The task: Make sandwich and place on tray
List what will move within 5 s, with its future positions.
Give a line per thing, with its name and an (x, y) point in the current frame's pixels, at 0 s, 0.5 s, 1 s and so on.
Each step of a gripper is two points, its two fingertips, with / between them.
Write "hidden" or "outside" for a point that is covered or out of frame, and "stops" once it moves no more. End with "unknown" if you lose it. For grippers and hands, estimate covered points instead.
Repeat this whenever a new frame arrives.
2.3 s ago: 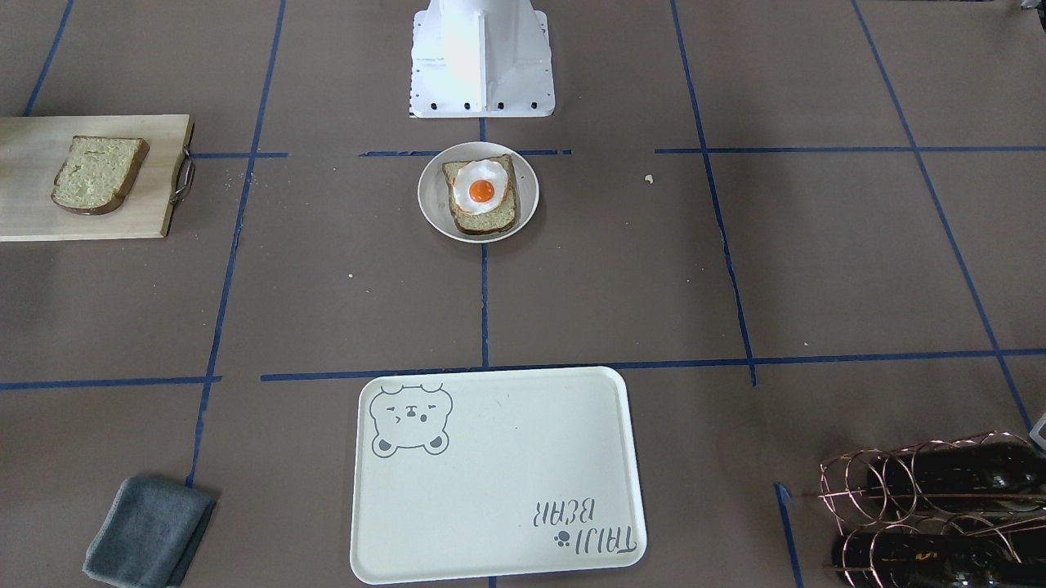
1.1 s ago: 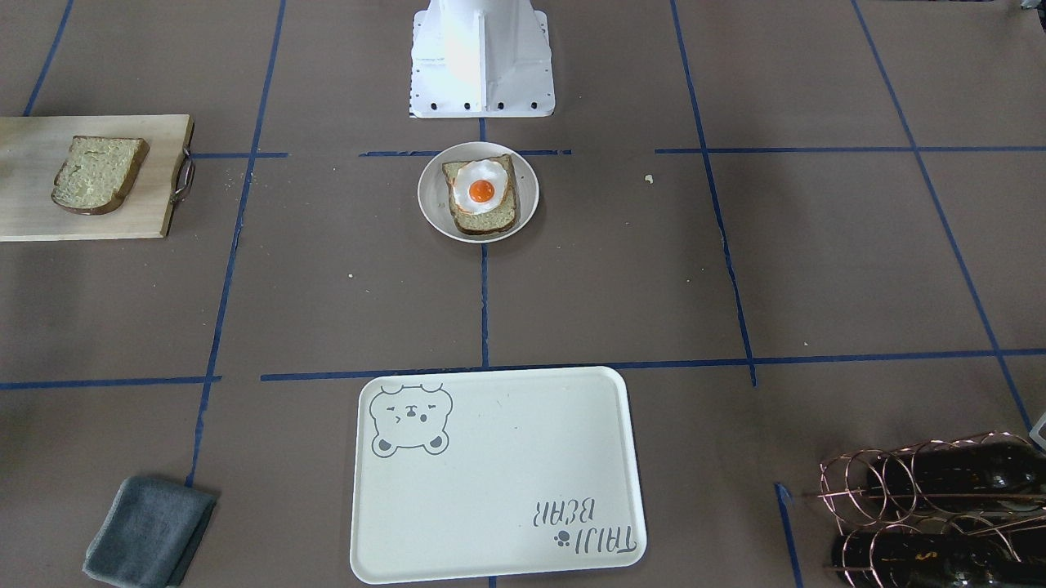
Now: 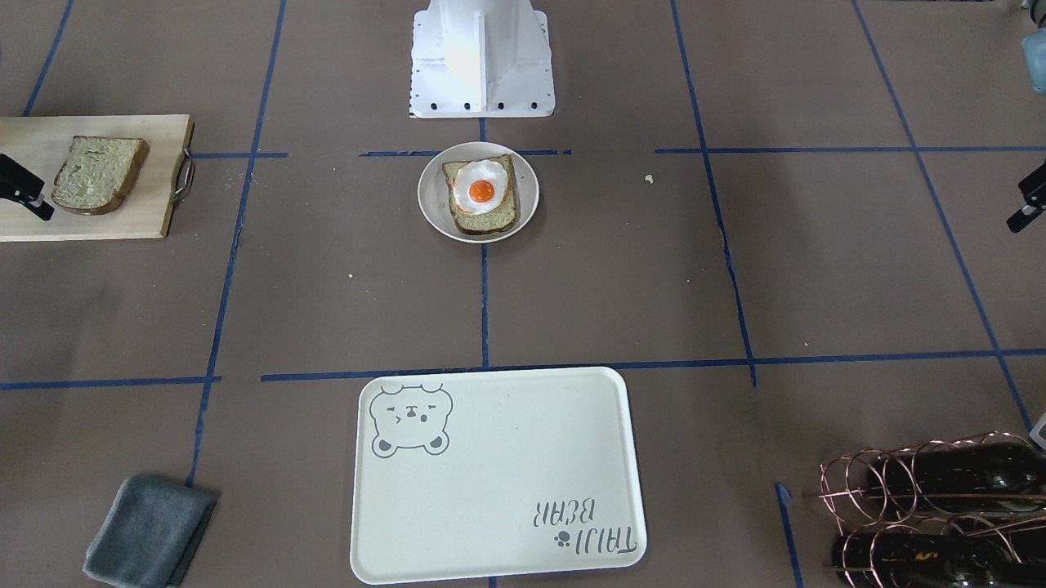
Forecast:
plain bread slice: (98, 175) (98, 175) (98, 175) (98, 175) (98, 175) (98, 175) (98, 175) (112, 176) (130, 179) (184, 187) (276, 203)
robot's left gripper: outside/(1014, 228) (998, 251)/(940, 236) (971, 252)/(914, 240) (967, 250)/(911, 238) (967, 249)/(911, 237) (968, 249)/(911, 237) (968, 248)/(912, 236) (968, 248)/(912, 236) (967, 248)/(911, 236) (929, 251)/(874, 239) (822, 250)/(775, 239)
robot's right gripper: (49, 219)/outside (52, 191)/outside (96, 193)/(45, 194) (82, 169)/(32, 169) (84, 168)/(43, 168) (89, 170)/(55, 171) (80, 172)/(69, 172) (86, 167)/(81, 168) (88, 163)/(85, 164) (118, 174)/(116, 175) (204, 187)/(202, 188)

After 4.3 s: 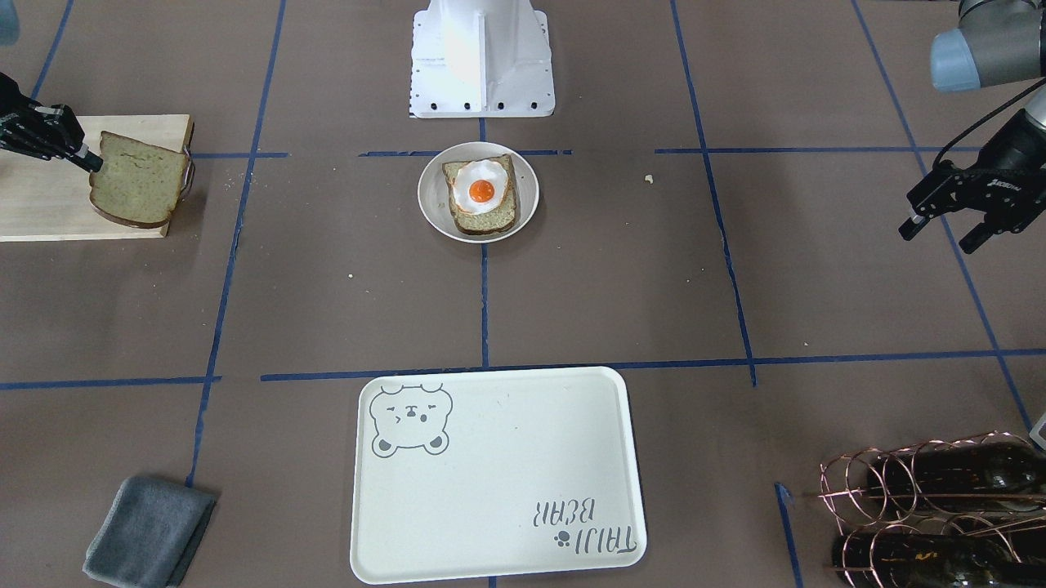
plain bread slice: (139, 180) (231, 195) (323, 210) (417, 189) (481, 178) (476, 186) stops
robot's left gripper: (961, 249)/(904, 237) (874, 251)/(823, 240) (780, 250)/(735, 239) (759, 250)/(715, 241) (754, 252)/(709, 243) (733, 250)/(688, 240) (658, 238)/(614, 227) (581, 211)/(535, 208) (552, 196)/(521, 195) (543, 190)/(521, 190) (542, 191)/(525, 191)
robot's right gripper: (100, 168)/(98, 169) (152, 178)/(150, 179) (285, 198)/(283, 199) (422, 176)/(420, 177) (455, 165)/(453, 166) (456, 171)/(444, 175) (457, 180)/(409, 189) (402, 202)/(344, 205) (377, 203)/(316, 206) stops

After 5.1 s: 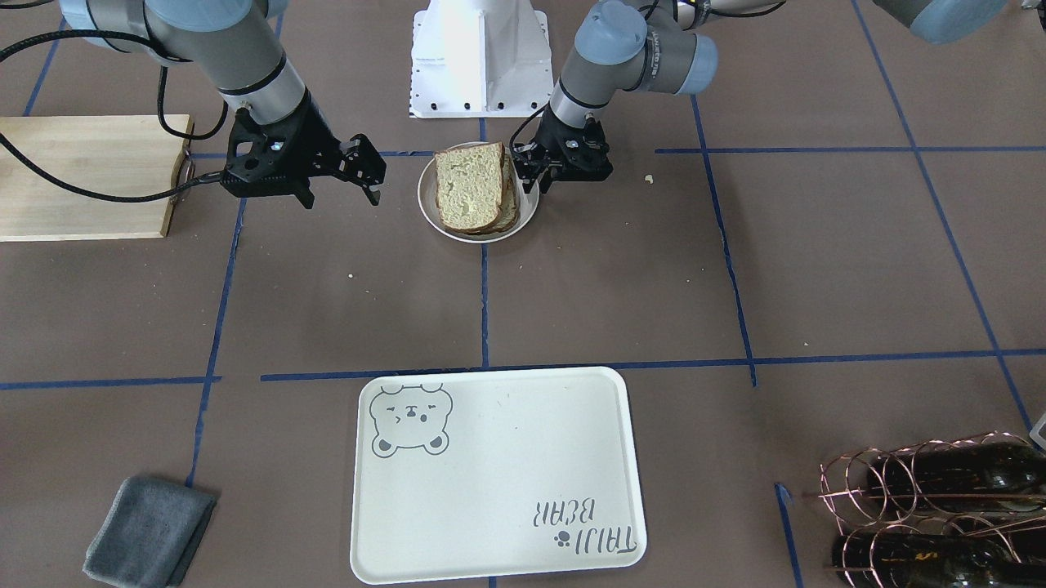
plain bread slice: (471, 188) (461, 183) (451, 178) (448, 203) (448, 241) (472, 338) (495, 433) (492, 467) (494, 475) (497, 480) (499, 483)
white round plate: (477, 193) (471, 188) (464, 183) (460, 207) (458, 244) (481, 337) (503, 428) (502, 462) (502, 468) stops
bread slice with fried egg: (481, 194) (474, 189) (468, 184) (464, 209) (463, 246) (485, 338) (507, 428) (505, 461) (505, 467) stops
robot's left gripper: (541, 190)/(525, 190) (535, 187)/(528, 187) (522, 175)/(519, 175) (514, 177)/(511, 176) (513, 219)/(511, 219) (528, 301)/(526, 302) (542, 369)/(540, 371) (538, 403)/(536, 405) (541, 405)/(534, 415) (599, 363)/(563, 389) (719, 316)/(669, 328)
robot's right gripper: (374, 201)/(313, 205) (370, 201)/(309, 205) (345, 208)/(283, 210) (268, 206)/(201, 210) (164, 210)/(90, 219) (96, 219)/(21, 230) (35, 219)/outside (23, 221)/outside (22, 222)/outside (13, 226)/outside outside

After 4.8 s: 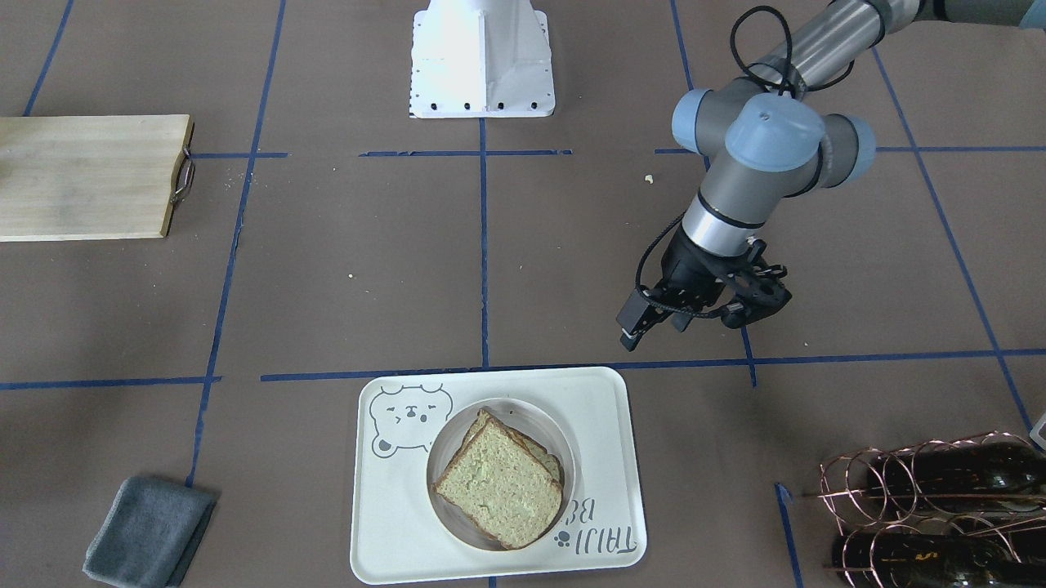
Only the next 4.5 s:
robot's left gripper: (669, 331)/(623, 349) (853, 291)/(793, 295) outside/(993, 261) outside outside outside outside outside outside outside

